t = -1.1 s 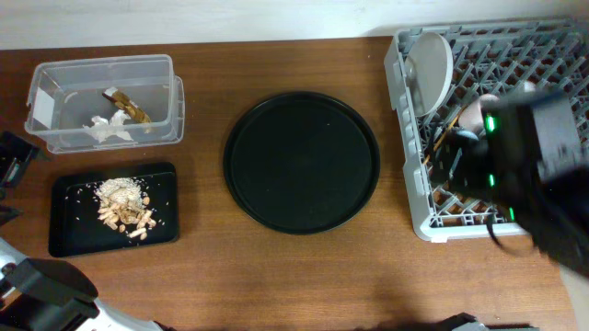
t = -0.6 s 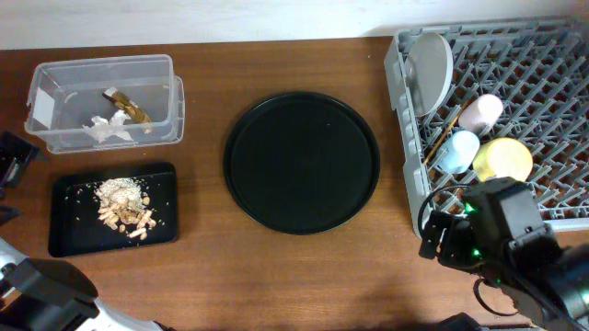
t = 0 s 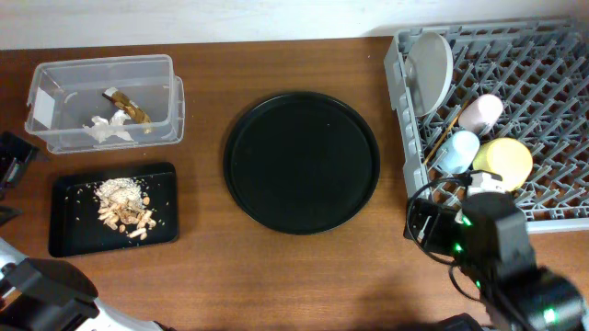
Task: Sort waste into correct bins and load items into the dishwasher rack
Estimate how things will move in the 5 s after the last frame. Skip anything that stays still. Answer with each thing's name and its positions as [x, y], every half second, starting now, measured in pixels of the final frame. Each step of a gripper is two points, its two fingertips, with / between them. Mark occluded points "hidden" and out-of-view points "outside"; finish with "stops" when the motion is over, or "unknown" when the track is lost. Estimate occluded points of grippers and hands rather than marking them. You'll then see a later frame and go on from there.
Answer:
robot's left gripper: [25, 207]/[49, 158] [25, 207]/[49, 158] [25, 207]/[49, 158] [25, 207]/[49, 158] [25, 207]/[49, 158] [25, 207]/[49, 158] [19, 226]/[49, 177] [97, 214]/[138, 182] [159, 231]/[201, 218] [158, 221]/[206, 220] [155, 210]/[204, 209]
robot's right gripper: [410, 202]/[458, 213] [411, 201]/[455, 198] [417, 197]/[461, 195] [423, 200]/[471, 199] stops

